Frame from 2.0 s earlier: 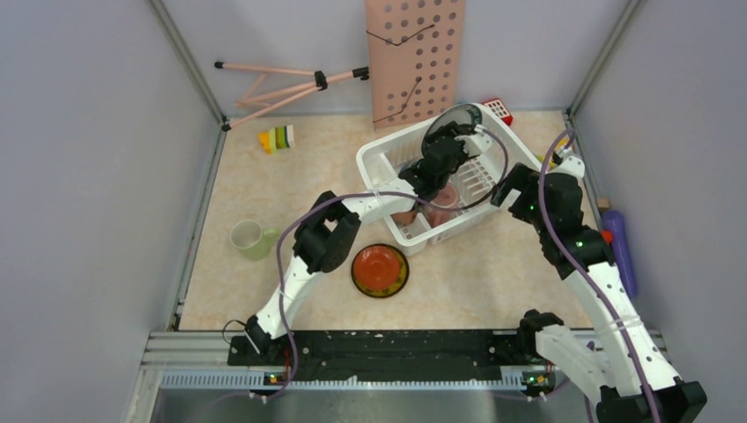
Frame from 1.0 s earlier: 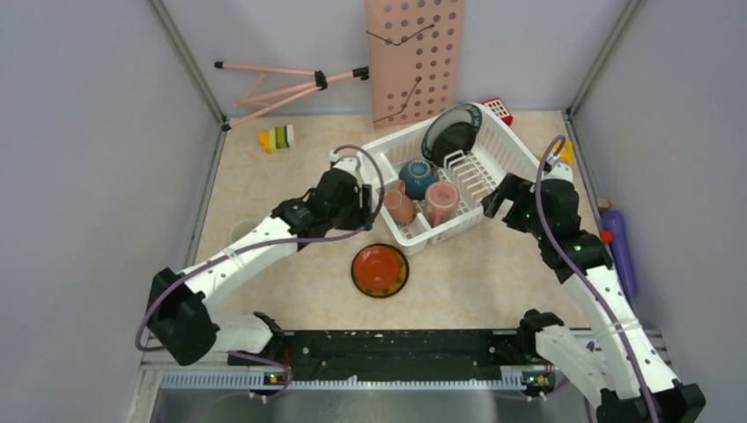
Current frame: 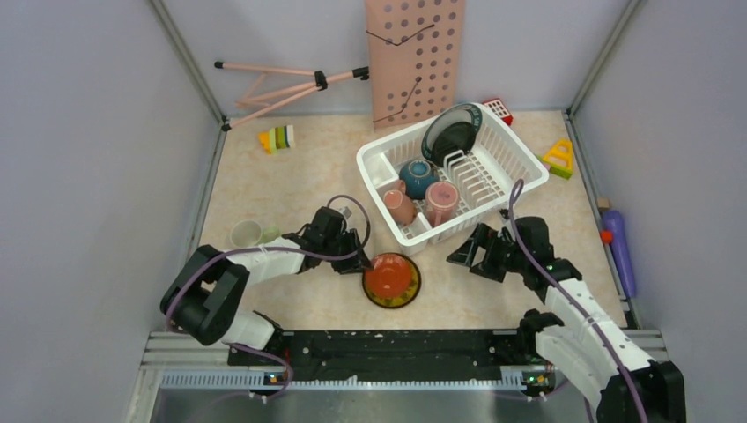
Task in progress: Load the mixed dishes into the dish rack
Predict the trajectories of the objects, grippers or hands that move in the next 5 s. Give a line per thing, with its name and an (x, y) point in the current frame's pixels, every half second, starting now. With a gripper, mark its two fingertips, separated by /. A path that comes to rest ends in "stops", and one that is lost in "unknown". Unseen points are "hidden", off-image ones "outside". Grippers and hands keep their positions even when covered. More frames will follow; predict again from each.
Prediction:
small orange saucer: (389, 276) (394, 279) (394, 280) (395, 281) (406, 276) (432, 268) (458, 266) (471, 260) (472, 258) (466, 261) (463, 264)
yellow patterned plate: (391, 280) (398, 282) (398, 283) (399, 283) (403, 285) (407, 285) (405, 285) (399, 275) (417, 209) hidden hidden
robot's left gripper: (366, 270)/(372, 268) (373, 273)/(375, 273) (370, 277)/(376, 275) (371, 278)/(377, 277) (377, 284)/(387, 282) (375, 283)/(385, 281) (384, 280)/(384, 280) (362, 275)/(362, 275) (387, 205)/(387, 205) (425, 130)/(425, 130) (444, 116)/(444, 116)
robot's right gripper: (448, 258)/(469, 268) (426, 275)/(440, 282) (417, 277)/(426, 282) (408, 276)/(416, 279) (412, 279)/(413, 279) (455, 265)/(456, 265) (472, 275)/(472, 275) (491, 265)/(491, 265) (488, 263)/(488, 263) (481, 267)/(481, 268) (479, 271)/(479, 271)

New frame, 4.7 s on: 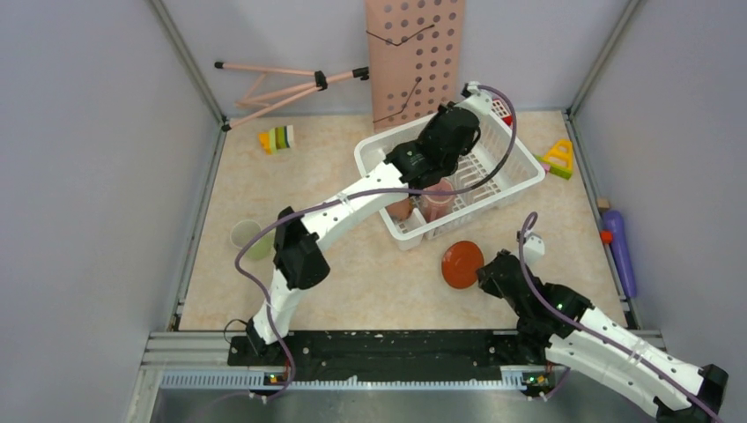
small orange saucer: (462, 264) (464, 264) (465, 264) (466, 262) (473, 250) (474, 221) (462, 193) (459, 190) (458, 189) (456, 185) (458, 180)
robot's left gripper: (434, 121)/(434, 121) (450, 113)/(450, 113) (453, 131)/(453, 131) (450, 141)/(451, 141) (434, 138)/(454, 151) (424, 113)/(445, 116) (432, 174)/(440, 175) (437, 170)/(439, 171) stops
robot's right gripper: (479, 270)/(479, 271) (480, 270)/(480, 270) (480, 270)/(481, 270) (482, 268)/(482, 268) (492, 260)/(492, 260) (496, 224)/(497, 224) (482, 195)/(482, 195) (479, 193)/(480, 193) (478, 192)/(479, 192) (477, 188)/(478, 188) (471, 182)/(507, 187)

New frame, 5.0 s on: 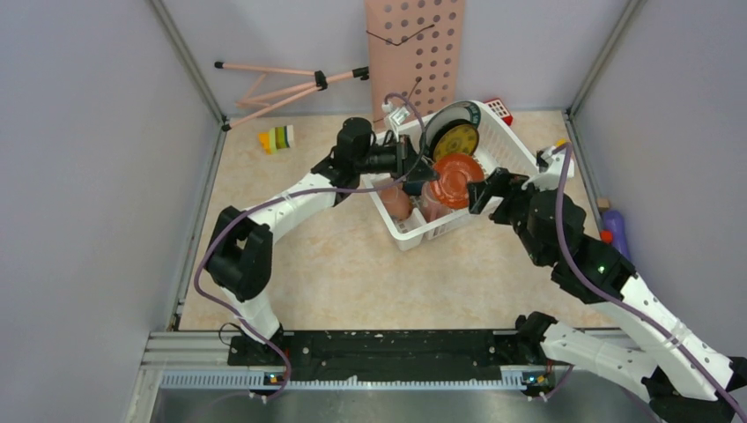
small orange saucer: (458, 180) (461, 154) (460, 147) (460, 155) stops
light green mug: hidden (252, 240) (252, 240) (252, 240) (252, 240) hidden (252, 240) (252, 240) (252, 240) (253, 241) (266, 228)
robot's left gripper: (438, 174)/(438, 174) (449, 137)/(449, 137) (442, 148)/(442, 148) (452, 149)/(452, 149) (444, 141)/(460, 152) (396, 133)/(423, 140) (296, 185)/(326, 175) (261, 236)/(280, 219) (258, 240)/(275, 218) (251, 232)/(267, 215) (259, 231)/(260, 229)
robot's right gripper: (471, 182)/(506, 187) (507, 181)/(544, 192) (521, 182)/(559, 194) (523, 181)/(562, 193) (505, 183)/(547, 194) (485, 185)/(524, 196) (457, 196)/(493, 206) stops

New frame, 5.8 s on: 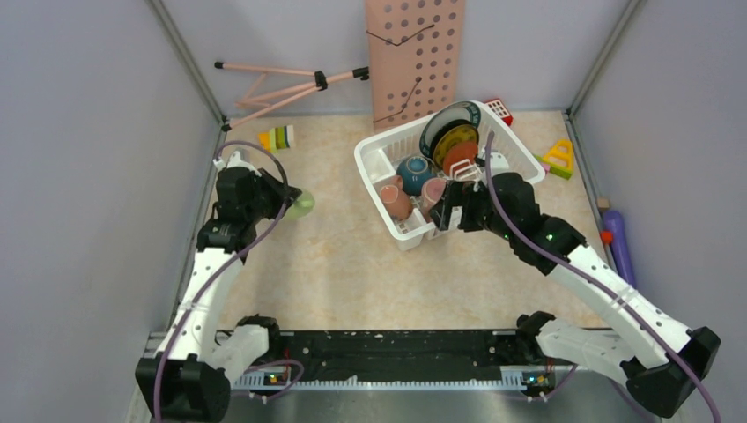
light green mug: (292, 202) (325, 185) (368, 182) (395, 185) (408, 182) (434, 180) (457, 167) (466, 165) (460, 169) (451, 171) (451, 173)
robot's left gripper: (296, 192)/(298, 191) (328, 183)/(330, 182) (369, 181)/(370, 183) (394, 189)/(395, 192) (406, 185)/(406, 187) (398, 169)/(408, 189) (373, 162)/(396, 175) (353, 165)/(381, 170) (352, 170)/(379, 171) stops
robot's right gripper: (430, 210)/(462, 207) (414, 199)/(438, 202) (403, 182)/(416, 204) (402, 171)/(408, 199) (404, 174)/(405, 191) (429, 166)/(436, 187) (454, 160)/(470, 178) (466, 155)/(492, 160) (446, 162)/(471, 158) (438, 173)/(462, 168) (435, 173)/(459, 169)

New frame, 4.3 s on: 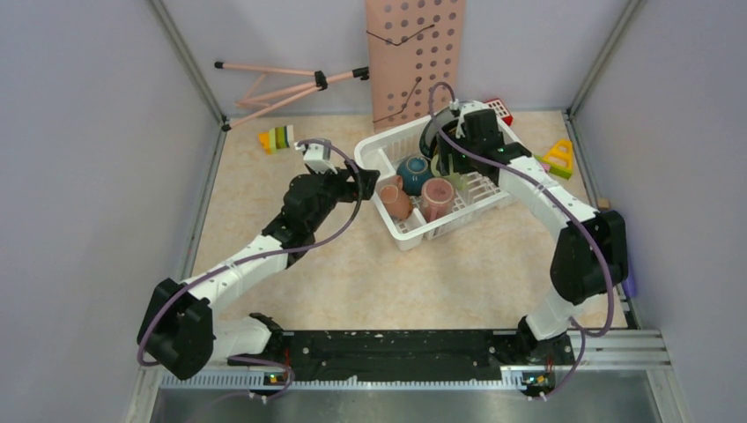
light green mug: (451, 169) (451, 173) (450, 173) (449, 174) (450, 176) (453, 179) (454, 180) (453, 180) (453, 180) (470, 178) (497, 173)
robot's right gripper: (440, 167)/(465, 162) (437, 173)/(462, 169) (433, 173)/(456, 169) (433, 173)/(457, 169) (433, 173)/(458, 169) (438, 174)/(463, 171) (442, 175)/(465, 173) (439, 177)/(461, 175) (440, 176)/(463, 175) (465, 167)/(490, 168) (492, 163)/(517, 168)

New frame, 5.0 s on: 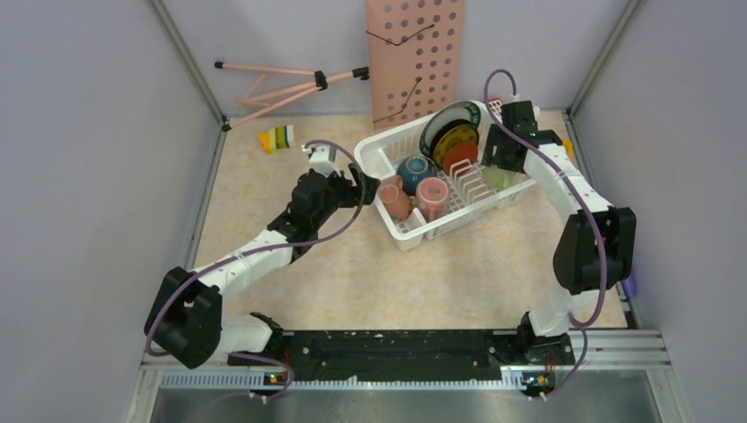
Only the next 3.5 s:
robot's left gripper: (352, 182)/(378, 181) (350, 186)/(377, 183) (348, 188)/(373, 181) (348, 190)/(371, 180) (270, 202)/(296, 185) (259, 209)/(290, 202) (250, 206)/(282, 199) (249, 203)/(281, 196)
robot's right gripper: (490, 164)/(519, 169) (488, 167)/(523, 173) (490, 161)/(524, 170) (503, 165)/(538, 177) (512, 199)/(548, 207) (503, 217)/(537, 223) (501, 203)/(535, 206) (501, 203)/(535, 205)

